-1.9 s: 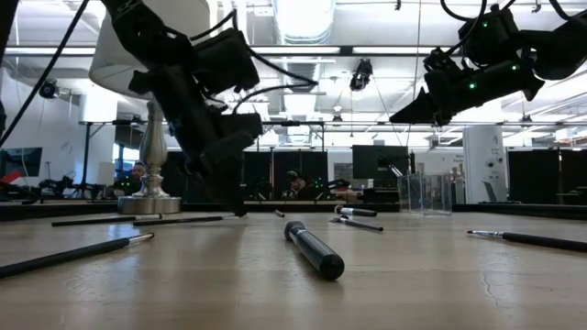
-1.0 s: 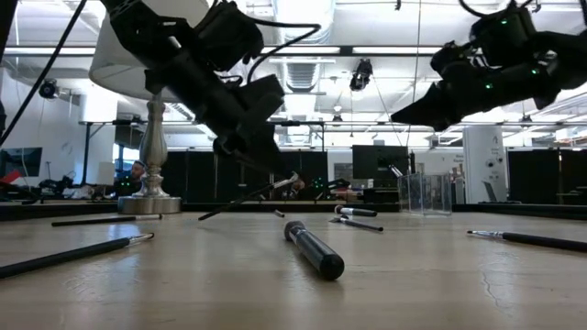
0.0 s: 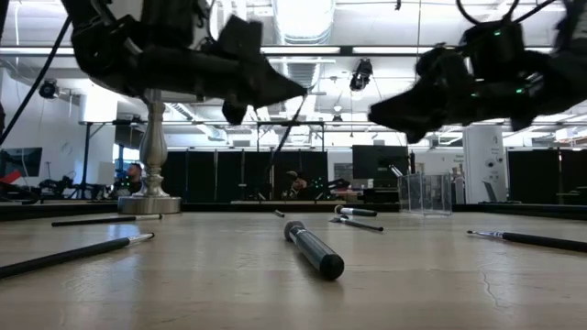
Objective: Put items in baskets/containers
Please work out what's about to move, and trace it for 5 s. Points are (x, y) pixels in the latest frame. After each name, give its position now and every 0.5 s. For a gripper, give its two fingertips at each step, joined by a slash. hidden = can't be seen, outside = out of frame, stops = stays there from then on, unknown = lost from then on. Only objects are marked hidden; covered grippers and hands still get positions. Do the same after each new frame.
thin black makeup brush: (288, 131) (286, 111) (285, 108) (291, 109) (329, 122) (398, 133) (404, 168) (409, 181) (410, 184) stops
robot's left gripper: (304, 90)/(304, 90) (297, 71)/(297, 71) (296, 66)/(296, 66) (296, 63)/(296, 63) (275, 60)/(275, 57) (268, 79)/(268, 79) (268, 83)/(268, 83) (268, 84)/(268, 84) (268, 84)/(268, 84) (268, 84)/(268, 84) (270, 102)/(270, 102)
robot's right gripper: (366, 111)/(363, 118) (298, 97)/(296, 108) (289, 78)/(287, 87) (286, 86)/(286, 87) (328, 101)/(328, 102) (396, 126)/(396, 126) (394, 161)/(395, 161) (395, 170)/(396, 170) (396, 172)/(400, 173) (404, 153)/(407, 153) (419, 128)/(419, 128)

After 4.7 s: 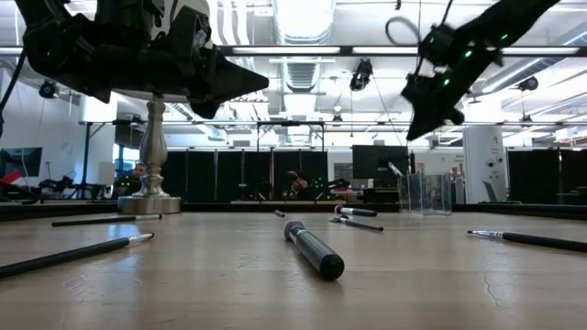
fine-tipped black makeup brush: (532, 240) (532, 240) (532, 240) (532, 240) (532, 239) (530, 237) (514, 209) (466, 155) (403, 109) (405, 131) (409, 155)
robot's left gripper: (268, 84)/(268, 84) (273, 119)/(273, 119) (279, 126)/(279, 126) (272, 140)/(272, 140) stops
robot's right gripper: (407, 139)/(408, 139) (438, 126)/(438, 126) (487, 164)/(487, 164) (468, 194)/(471, 196) (491, 236)/(493, 233) (494, 242)/(493, 241) (451, 200)/(451, 200) (411, 129)/(411, 129) (383, 82)/(383, 82) (384, 96)/(384, 96) (404, 132)/(404, 132)

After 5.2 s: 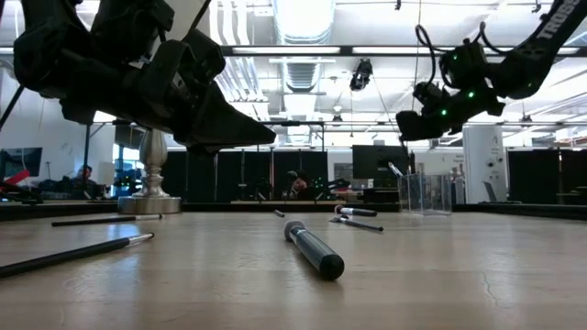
fine-tipped black makeup brush: (410, 166) (413, 181) (414, 186) stops
slim black makeup brush: hidden hidden hidden hidden hidden hidden hidden hidden hidden (81, 182) (217, 124)
robot's left gripper: (273, 139)/(273, 139) (272, 141)/(272, 141) (272, 142)/(272, 142) (263, 162)/(263, 162) (158, 173)/(158, 173) outside outside outside outside (134, 133)/(134, 133) (264, 69)/(264, 69)
robot's right gripper: (400, 140)/(400, 140) (400, 155)/(401, 155) (401, 157)/(405, 156) (403, 138)/(404, 138) (407, 105)/(407, 105) (415, 110)/(415, 110) (415, 111)/(415, 111) (415, 111)/(415, 111) (415, 111)/(415, 111) (411, 106)/(411, 106) (395, 95)/(395, 95)

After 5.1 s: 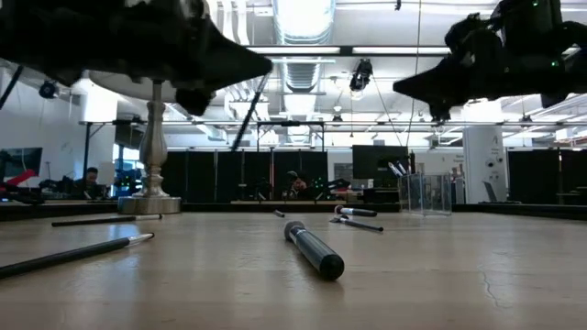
slim black makeup brush: (251, 109) (278, 92) (278, 92) (278, 92) (286, 94) (325, 108) (390, 134) (407, 157) (407, 158) (409, 168) (412, 170)
robot's left gripper: (272, 66)/(272, 66) (292, 36)/(292, 36) (292, 36)/(292, 36) (292, 36)/(292, 36) (292, 37)/(292, 37) (281, 35)/(281, 31) (276, 45)/(276, 45) (276, 47)/(276, 47) stops
robot's right gripper: (392, 87)/(392, 88) (350, 78)/(347, 83) (301, 68)/(296, 83) (289, 47)/(286, 59) (279, 56)/(279, 58) (304, 73)/(304, 73) (388, 105)/(388, 105) (395, 138)/(395, 138) (395, 127)/(396, 127) (399, 149)/(399, 149) (396, 155)/(396, 155)

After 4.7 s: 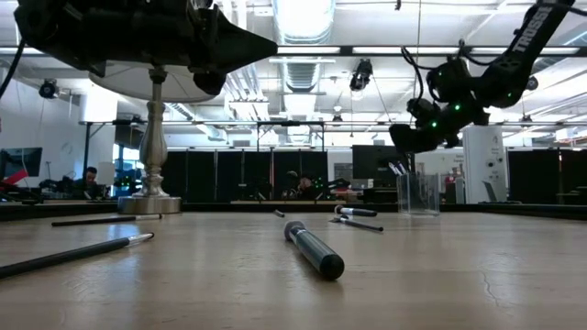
slim black makeup brush: (410, 176) (414, 166) (418, 161) (423, 170) (424, 174) (420, 185) stops
clear plastic organizer: (418, 194) (419, 194) (420, 194) (423, 194) (432, 193) stops
robot's left gripper: (276, 50)/(276, 50) (276, 50)/(276, 50) (276, 51)/(276, 51) (276, 52)/(276, 52) (276, 52)/(276, 52) (276, 54)/(276, 54) (276, 54)/(276, 54) (276, 54)/(276, 54) (276, 54)/(276, 54) (256, 123)/(256, 123) (167, 182)/(167, 182)
robot's right gripper: (399, 155)/(399, 155) (400, 141)/(401, 141) (403, 137)/(404, 137) (412, 150)/(412, 150) (408, 158)/(409, 158) (400, 171)/(401, 171) (399, 172)/(400, 172) (398, 172)/(401, 172) (405, 145)/(407, 146) (409, 113)/(409, 113) (412, 121)/(412, 121)

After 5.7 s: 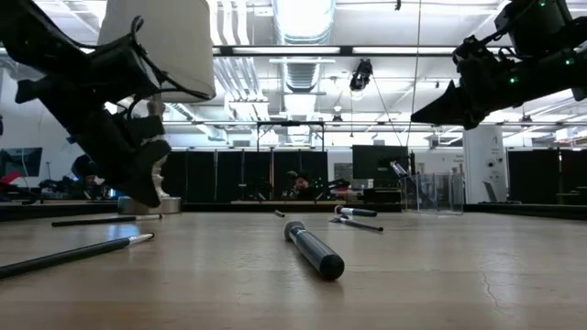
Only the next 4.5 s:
black brush with long silver ferrule: (107, 220) (101, 220) (104, 220) (156, 222) (150, 225) (142, 229) (136, 230) (132, 232) stops
robot's left gripper: (153, 202)/(155, 202) (150, 215)/(152, 215) (152, 218)/(153, 218) (196, 182)/(196, 182) (223, 187)/(227, 185) (226, 215)/(229, 214) (225, 199)/(227, 197) (219, 224)/(220, 224) (221, 210)/(219, 208) (218, 234)/(217, 236)

